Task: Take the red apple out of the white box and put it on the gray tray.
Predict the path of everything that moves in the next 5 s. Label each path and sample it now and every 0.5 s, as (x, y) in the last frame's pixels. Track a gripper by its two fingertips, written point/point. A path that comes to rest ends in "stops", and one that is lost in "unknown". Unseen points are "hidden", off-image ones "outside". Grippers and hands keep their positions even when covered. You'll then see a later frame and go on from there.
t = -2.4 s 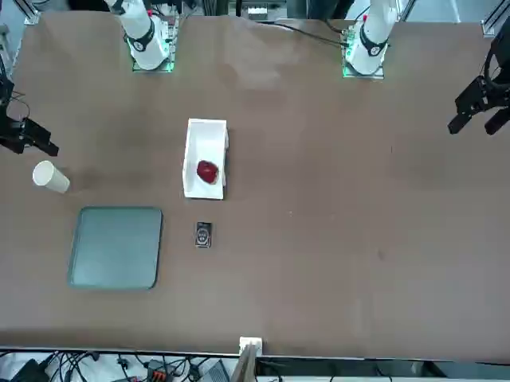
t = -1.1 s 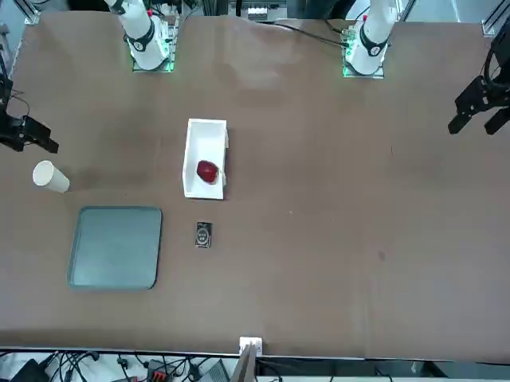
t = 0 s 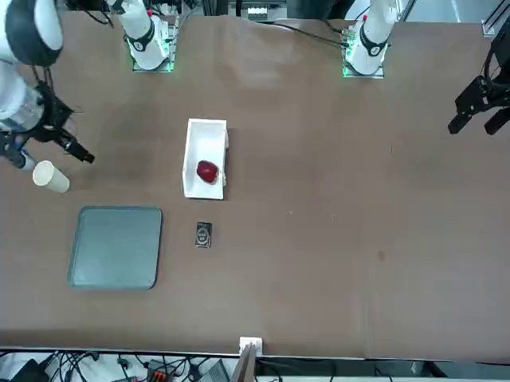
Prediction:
left gripper: (89, 162)/(94, 158) (97, 174)/(106, 171) (121, 185)/(131, 180) (150, 183)/(160, 179) (172, 182)/(182, 178) (184, 181)/(192, 177) (190, 181)/(197, 176) (192, 181)/(200, 174) (192, 182)/(202, 174) (193, 183)/(204, 173) (195, 183)/(207, 171)

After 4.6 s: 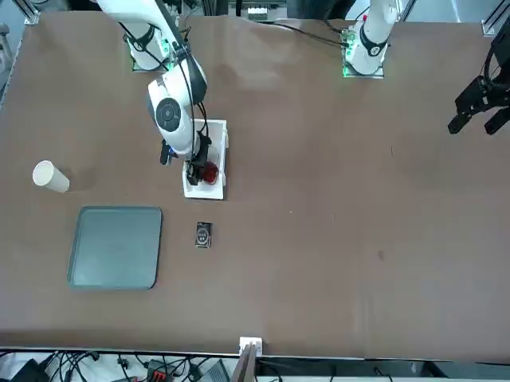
red apple: (207, 171) (209, 170) (209, 169) (209, 167) (210, 168) (205, 168) (186, 170) (167, 172) (149, 177) (132, 189) (115, 202)
left gripper: (194, 184)/(205, 173) (196, 182)/(208, 171) (197, 182)/(210, 170) (198, 182)/(212, 170) (198, 182)/(212, 170) (193, 183)/(206, 170) (175, 186)/(187, 171) (157, 189)/(168, 171) (141, 194)/(149, 174) (129, 204)/(133, 187) (118, 214)/(118, 200)

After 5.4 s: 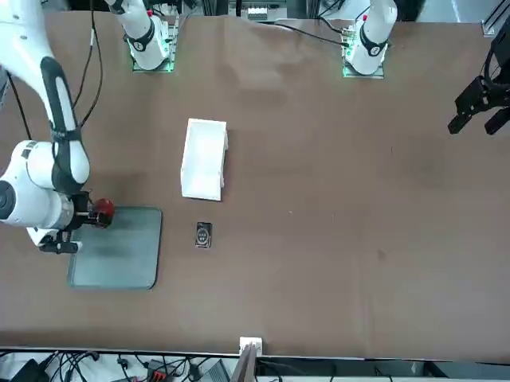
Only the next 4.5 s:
red apple: (103, 212) (107, 213) (110, 216) (111, 219) (111, 221) (112, 224) (112, 227) stops
left gripper: (109, 221)/(106, 209) (113, 222)/(109, 211) (115, 225)/(111, 213) (114, 227)/(111, 216) (114, 229)/(111, 218) (111, 232)/(108, 222) (107, 236)/(104, 226) (104, 240)/(100, 231) (83, 204)/(83, 196) (63, 168)/(66, 162)

